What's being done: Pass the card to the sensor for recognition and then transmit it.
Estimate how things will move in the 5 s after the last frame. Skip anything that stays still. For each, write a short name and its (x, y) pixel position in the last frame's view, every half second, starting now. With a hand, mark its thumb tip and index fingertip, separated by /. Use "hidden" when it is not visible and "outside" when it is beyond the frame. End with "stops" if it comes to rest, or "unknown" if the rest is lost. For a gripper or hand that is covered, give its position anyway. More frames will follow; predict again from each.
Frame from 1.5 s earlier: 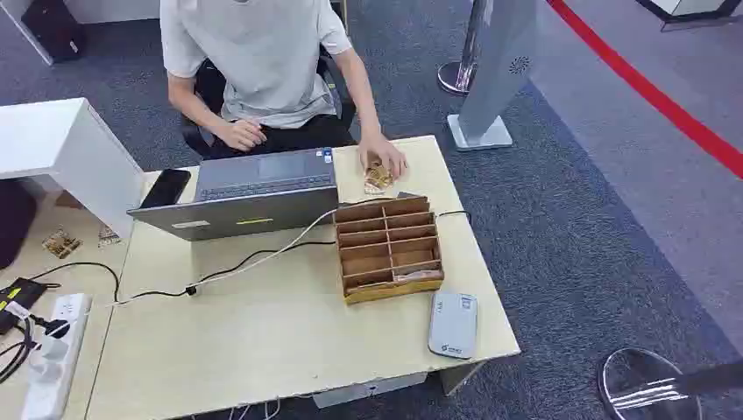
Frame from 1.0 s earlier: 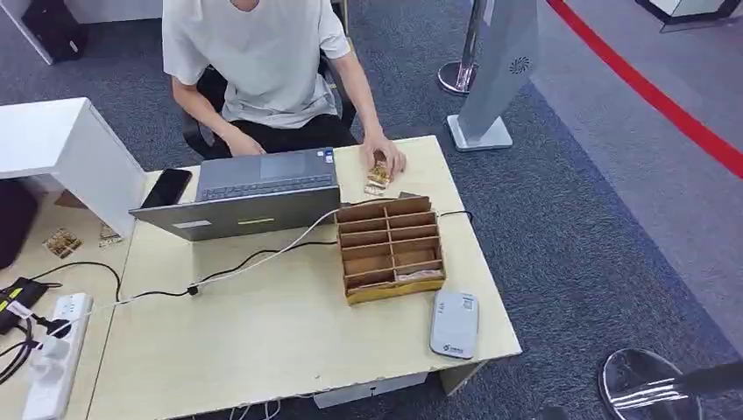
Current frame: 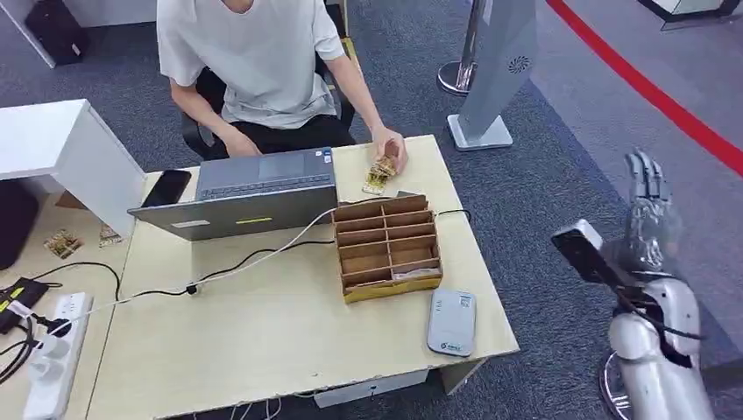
gold patterned card: (375, 181) (372, 182) (369, 183) (413, 129) (437, 154) (432, 133) (447, 144) (476, 227) (475, 266) (469, 290) (472, 304)
black smartphone: (166, 189) (167, 189) (168, 189) (168, 189) (168, 189) (168, 189) (168, 189) (169, 188) (203, 161) (236, 130) (232, 105)
robot hand: (604, 246)/(632, 154) (512, 198)/(539, 106) (420, 151)/(446, 57) (435, 158)/(439, 75) (437, 160)/(437, 82) (439, 139)/(438, 124) (447, 152)/(455, 138) (470, 231)/(472, 219) (467, 270)/(466, 257) (460, 295)/(459, 281) (467, 311)/(465, 296)
human hand on the left: (259, 151)/(251, 160) (259, 151)/(251, 160) (260, 151)/(252, 159) (258, 152)/(250, 160) (252, 152)/(244, 160) (252, 152)/(244, 160) (240, 142)/(241, 153) (196, 172)/(160, 183) (215, 150)/(184, 162) (243, 118)/(227, 131) (239, 98)/(241, 109)
human hand on the right: (380, 157)/(395, 171) (366, 169)/(384, 180) (353, 181)/(373, 189) (418, 121)/(427, 125) (434, 150)/(427, 157) (425, 130)/(419, 139) (337, 88)/(327, 103) (303, 119)/(302, 130) (298, 127)/(300, 138) (305, 124)/(308, 135) (324, 98)/(334, 111)

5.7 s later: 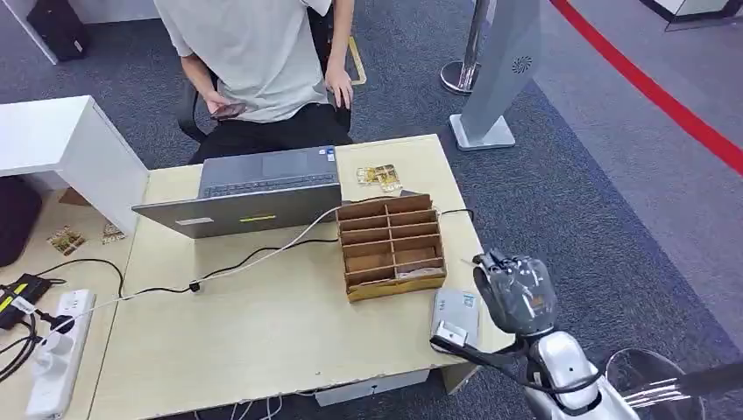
gold patterned card: (478, 265) (440, 160) (401, 92) (370, 155) (382, 172) (376, 173) (371, 155) (420, 215) hidden hidden hidden
gold patterned card: (388, 178) (388, 178) (388, 178) (388, 178) (388, 178) (378, 175) (373, 171) stops
black smartphone: (230, 110) (251, 122) (266, 132) (262, 136) (260, 137) (261, 137) (269, 141) (278, 144) (275, 148) (273, 148) (272, 142)
robot hand: (477, 270)/(476, 259) (443, 168)/(439, 152) (411, 94)/(403, 68) (400, 148)/(381, 91) (424, 262)/(412, 201) (418, 304)/(399, 246) (407, 302)/(391, 243) (393, 304)/(380, 242) (392, 308)/(382, 244) (394, 310)/(385, 247) (406, 306)/(397, 243)
human hand on the left: (230, 103)/(240, 110) (245, 117)/(251, 129) (255, 129)/(257, 145) (250, 132)/(252, 149) (248, 133)/(250, 149) (248, 133)/(251, 149) (259, 140)/(257, 151) (268, 144)/(263, 153) (263, 146)/(259, 154) stops
human hand on the right: (329, 92)/(339, 107) (373, 84)/(377, 99) (400, 90)/(400, 106) (368, 144)/(375, 160) (373, 167)/(395, 178) (362, 161)/(374, 179) (361, 142)/(377, 163) (402, 210)/(428, 230) (415, 242)/(447, 265) (422, 237)/(455, 250) (412, 203)/(439, 215)

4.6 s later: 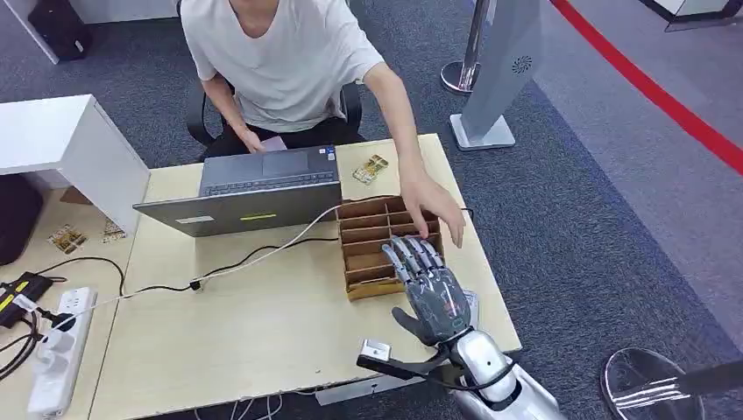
gold patterned card: hidden (418, 273) (416, 273) (415, 273) (415, 273) (418, 271) (423, 266) (420, 236) (412, 174) (397, 127) (364, 142)
black smartphone: (273, 147) (272, 141) (277, 129) (274, 125) (272, 125) (272, 126) (272, 126) (264, 126) (262, 132) stops
robot hand: (395, 311)/(385, 247) (409, 304)/(400, 242) (416, 298)/(410, 238) (415, 291)/(409, 228) (423, 294)/(417, 233) (431, 280)/(428, 252) (432, 274)/(432, 258) (428, 245)/(431, 227) (423, 180)/(426, 160) (409, 129)/(412, 102) (381, 136)/(387, 87)
human hand on the left: (261, 146)/(257, 154) (263, 140)/(261, 151) (269, 126)/(268, 141) (265, 121)/(265, 136) (263, 122)/(263, 137) (262, 123)/(262, 138) (262, 123)/(262, 138) (253, 124)/(253, 140) (252, 127)/(250, 144) (252, 130)/(247, 146) (250, 131)/(245, 147)
human hand on the right: (424, 236)/(457, 246) (410, 195)/(435, 207) (424, 173)/(444, 178) (432, 171)/(450, 174) (433, 171)/(449, 174) (433, 171)/(449, 174) (434, 171)/(449, 174) (434, 169)/(449, 173) (426, 160)/(442, 166) (409, 148)/(424, 155) (364, 133)/(374, 145)

